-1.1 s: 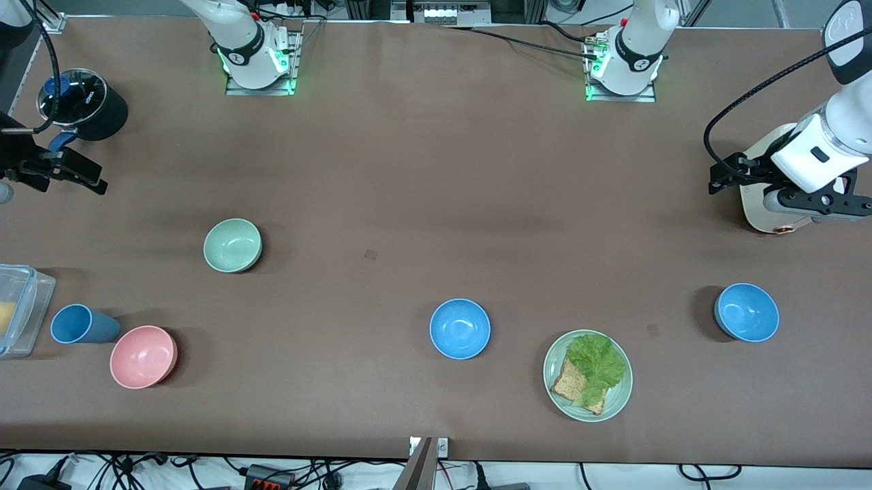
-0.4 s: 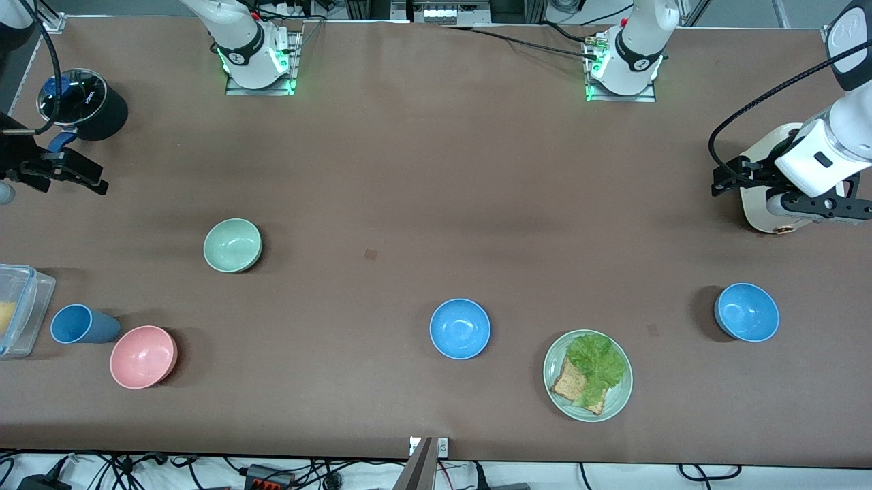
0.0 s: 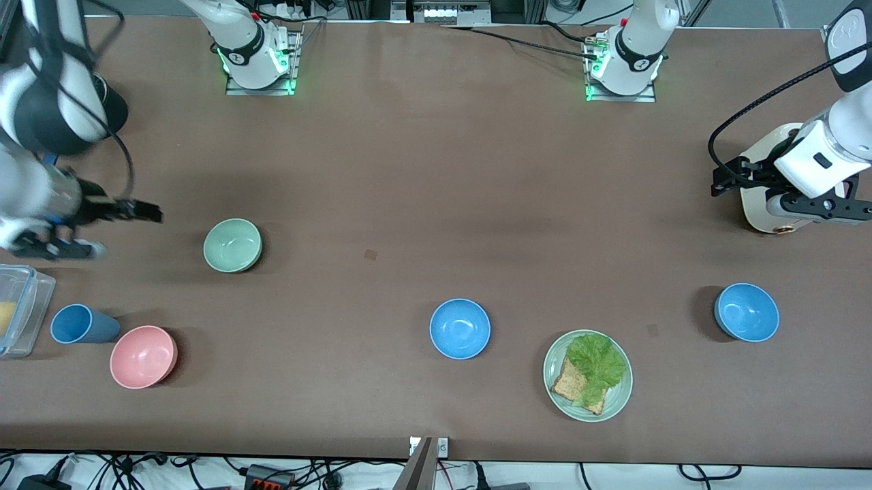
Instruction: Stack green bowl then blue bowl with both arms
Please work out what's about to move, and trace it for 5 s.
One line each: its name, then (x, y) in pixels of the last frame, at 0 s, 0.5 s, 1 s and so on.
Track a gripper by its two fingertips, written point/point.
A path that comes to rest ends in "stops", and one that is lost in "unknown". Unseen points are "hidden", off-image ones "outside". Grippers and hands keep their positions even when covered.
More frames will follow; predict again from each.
green bowl: (233, 245) (233, 245) (233, 245) (234, 245) (271, 247) (364, 232) (423, 211) (437, 206) stops
blue bowl: (747, 312) (747, 312) (747, 312) (747, 312) (747, 312) (746, 312) (741, 308) (733, 294) (705, 276) (646, 256) (540, 229)
robot's left gripper: (714, 192)/(764, 198) (717, 195)/(766, 200) (733, 231)/(778, 237) (759, 289)/(798, 303) (761, 303)/(799, 318) (756, 307)/(786, 319) (765, 317)/(768, 318) (756, 309)/(758, 310) (734, 293)/(735, 294) (668, 264)/(670, 265) (566, 226)/(568, 225)
robot's right gripper: (113, 216)/(157, 217) (166, 241)/(203, 242) (183, 243)/(215, 244) (205, 244)/(214, 244) (240, 251)/(242, 250) (346, 233)/(348, 233) (394, 212)/(396, 212) (409, 206)/(410, 206) (404, 216)/(425, 216) (299, 241)/(343, 247) (185, 255)/(231, 265)

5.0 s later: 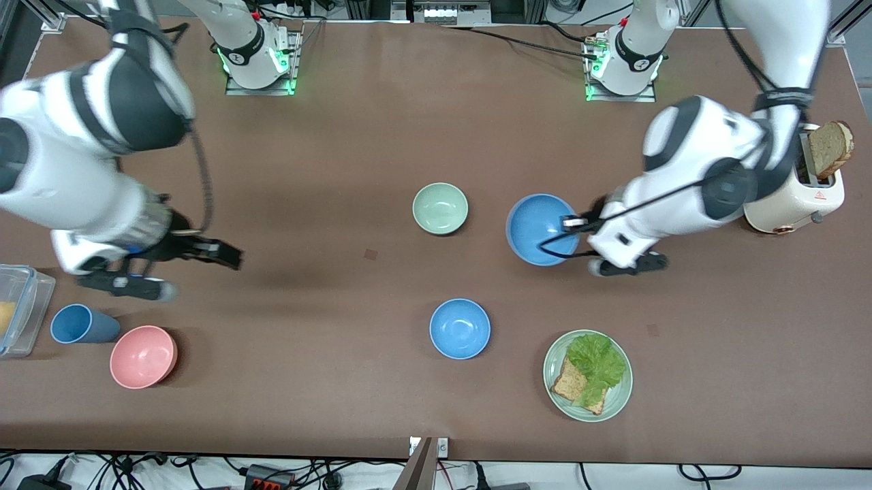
blue bowl: (542, 229) (490, 226) (462, 219) (446, 213) (442, 211) stops
robot's left gripper: (570, 227)/(572, 227) (512, 216)/(514, 215) (477, 202)/(478, 201) (463, 202)/(465, 201) (462, 202)/(465, 201) (464, 208)/(471, 204) (497, 222)/(505, 217) (555, 238)/(564, 235) (624, 256)/(647, 255) (701, 248)/(748, 252) (734, 213)/(787, 216)
robot's right gripper: (190, 255)/(236, 265) (83, 247)/(133, 256) (22, 224)/(79, 229) (35, 198)/(90, 204) (50, 196)/(104, 198) (56, 183)/(110, 185) (54, 177)/(108, 180) stops

